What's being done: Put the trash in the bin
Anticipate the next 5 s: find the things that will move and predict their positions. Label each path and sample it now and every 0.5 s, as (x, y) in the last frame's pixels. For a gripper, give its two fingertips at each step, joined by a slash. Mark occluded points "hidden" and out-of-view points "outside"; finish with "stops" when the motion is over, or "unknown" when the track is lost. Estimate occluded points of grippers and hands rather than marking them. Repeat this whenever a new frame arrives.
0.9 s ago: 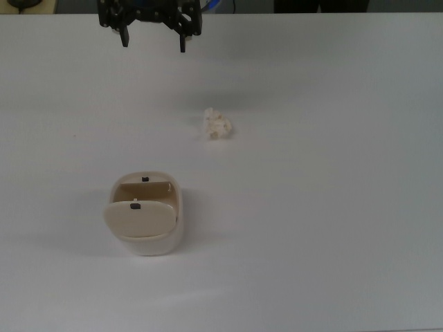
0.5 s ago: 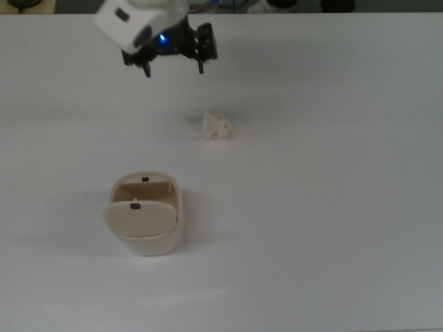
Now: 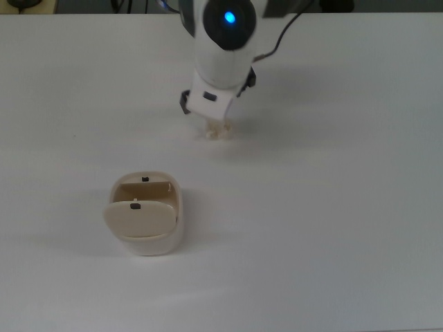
crumpled white paper: (217, 124) hidden hidden (190, 122) (169, 126) (149, 163) hidden hidden (161, 210) stops
gripper: (189, 111)/(227, 97) (196, 138)/(229, 124) (201, 136)/(218, 129) (194, 132)/(199, 131) (153, 123)/(160, 123) (140, 175)/(144, 175) (118, 182)/(144, 184) (109, 150)/(161, 158) (119, 78)/(170, 86) (117, 45)/(169, 54) (118, 46)/(170, 55)

